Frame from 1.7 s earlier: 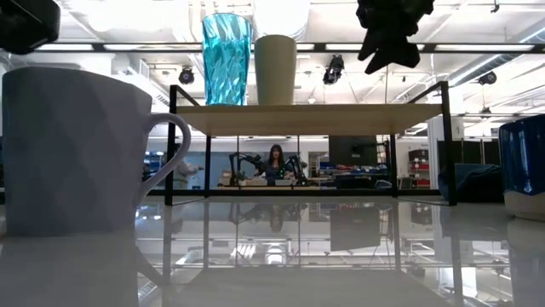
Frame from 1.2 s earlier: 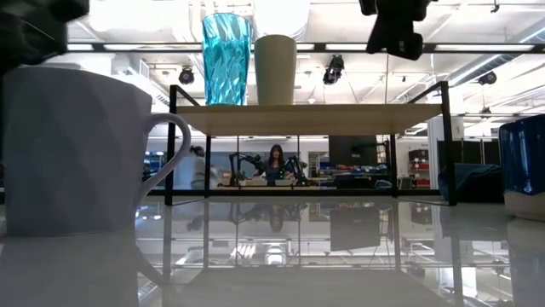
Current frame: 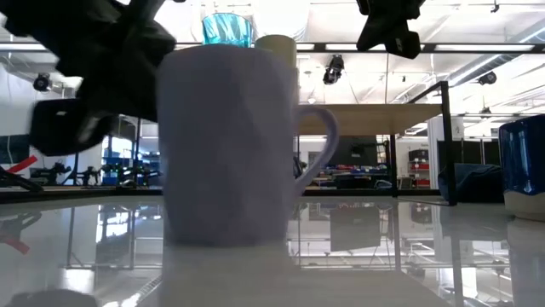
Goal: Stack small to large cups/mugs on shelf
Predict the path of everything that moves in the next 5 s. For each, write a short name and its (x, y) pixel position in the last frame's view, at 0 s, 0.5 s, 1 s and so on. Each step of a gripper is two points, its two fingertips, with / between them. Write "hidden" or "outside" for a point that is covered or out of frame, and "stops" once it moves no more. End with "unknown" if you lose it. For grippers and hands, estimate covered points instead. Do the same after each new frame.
lavender faceted mug: (237, 144) (238, 144) (239, 144) (239, 144) (239, 144) (248, 145) (257, 145) (268, 143) (280, 141) (289, 145) (291, 147)
robot's left gripper: (201, 129)/(201, 129) (160, 158)/(160, 158) (132, 99)/(132, 99) (44, 108)/(44, 108) (87, 121)/(87, 121) (155, 95)/(155, 95) (175, 111)/(175, 111) (221, 135)/(221, 135) (231, 136)/(231, 136) (233, 132)/(233, 132) (172, 101)/(172, 101)
robot's right gripper: (358, 50)/(359, 50) (374, 57)/(374, 57) (376, 14)/(376, 14) (334, 33)/(334, 33) (313, 29)/(313, 29) (296, 81)/(297, 81) (314, 103)/(314, 103) (347, 85)/(347, 85) (324, 57)/(325, 57) (371, 65)/(371, 65) (351, 47)/(358, 66)

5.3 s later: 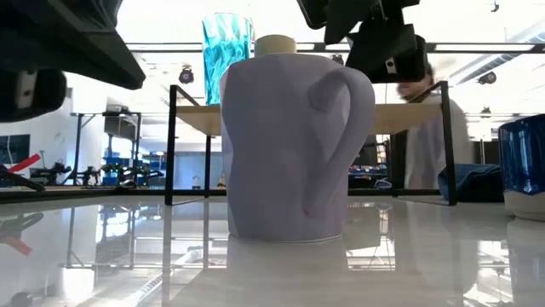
lavender faceted mug: (291, 147) (291, 147) (296, 148) (300, 149) (300, 150) (299, 150) (302, 149) (315, 112) (332, 52) (336, 35) (341, 55)
robot's left gripper: (138, 80)/(138, 80) (185, 95)/(185, 95) (227, 123)/(227, 123) (231, 148)/(231, 148) (238, 154)/(238, 154) (232, 162)/(232, 162) (228, 155)/(228, 155) (202, 127)/(202, 127) (183, 119)/(183, 119) (183, 113)/(183, 113) (132, 115)/(132, 115)
robot's right gripper: (336, 43)/(349, 75) (324, 65)/(339, 93) (315, 107)/(331, 128) (335, 97)/(349, 120) (328, 104)/(342, 124) (332, 103)/(347, 124) (331, 117)/(346, 134) (333, 130)/(335, 132) (349, 61)/(349, 62) (354, 21)/(355, 22) (373, 53)/(374, 53)

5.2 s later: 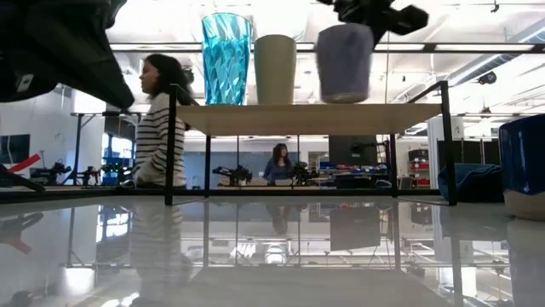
lavender faceted mug: (344, 63) (333, 74) (326, 77) (323, 79) stops
robot's left gripper: (127, 104)/(127, 104) (126, 97)/(126, 97) (117, 113)/(117, 113) (116, 115)/(116, 115) (115, 117)/(115, 117) (116, 115)/(116, 115) (119, 108)/(119, 108) (127, 73)/(127, 73) (129, 72)/(129, 72) (126, 79)/(126, 79) (123, 80)/(123, 80)
robot's right gripper: (364, 60)/(364, 60) (350, 70)/(350, 70) (343, 73)/(344, 74) (339, 77)/(340, 78) (334, 74)/(342, 76) (332, 36)/(341, 41) outside outside outside outside outside

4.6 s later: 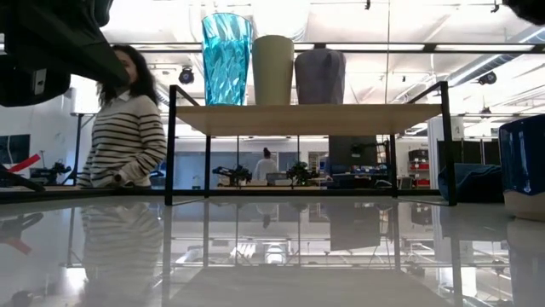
robot's left gripper: (125, 79)/(125, 79) (122, 80)/(122, 80) (122, 80)/(122, 80) (122, 80)/(122, 80) (122, 80)/(122, 80) (119, 81)/(119, 81) (119, 79)/(119, 79) (120, 77)/(120, 77) (121, 75)/(121, 75) (121, 75)/(121, 75) (110, 77)/(110, 77)
robot's right gripper: outside outside outside outside outside outside outside outside outside (510, 125)/(510, 125) (482, 109)/(483, 109)

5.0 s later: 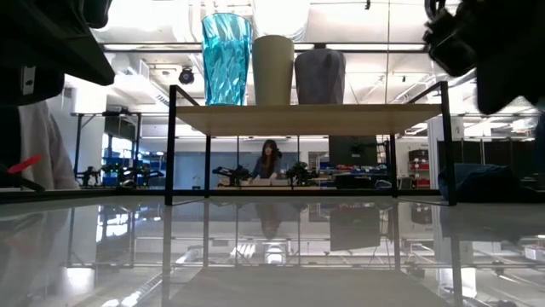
dark blue mug with beige base: (543, 162) (543, 163) (543, 164) (543, 164) (543, 164) hidden (506, 150) (492, 124) (498, 152) (499, 161) (499, 161)
robot's left gripper: (110, 77)/(110, 77) (112, 75)/(112, 75) (113, 77)/(113, 77) (112, 77)/(112, 77) (113, 72)/(113, 72) (113, 72)/(113, 72) (114, 70)/(114, 70) (116, 67)/(116, 67) (120, 67)/(120, 67) stops
robot's right gripper: (482, 109)/(483, 109) (509, 79)/(509, 79) outside outside outside outside outside (477, 141)/(477, 141) (486, 140)/(484, 142) (487, 139)/(483, 144) (419, 87)/(425, 96)

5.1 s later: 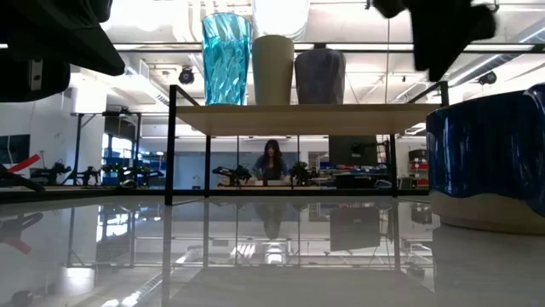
dark blue mug with beige base: (499, 161) (499, 161) (499, 161) (499, 161) (510, 160) (497, 143) (466, 85) (431, 32) (397, 43) (393, 64) (392, 72)
robot's left gripper: (120, 67)/(120, 67) (120, 67)/(120, 67) (113, 69)/(113, 69) (109, 72)/(109, 72) (104, 71)/(104, 71) (104, 71)/(104, 71) (105, 69)/(105, 69) (108, 70)/(108, 70) (109, 71)/(109, 71) (109, 71)/(109, 71) (118, 74)/(118, 74)
robot's right gripper: (420, 74)/(429, 83) (515, 81)/(543, 86) (541, 102)/outside outside outside outside (520, 90)/(521, 90) (444, 46)/(445, 46) (412, 57)/(413, 57) (404, 74)/(405, 74) (403, 80)/(403, 80)

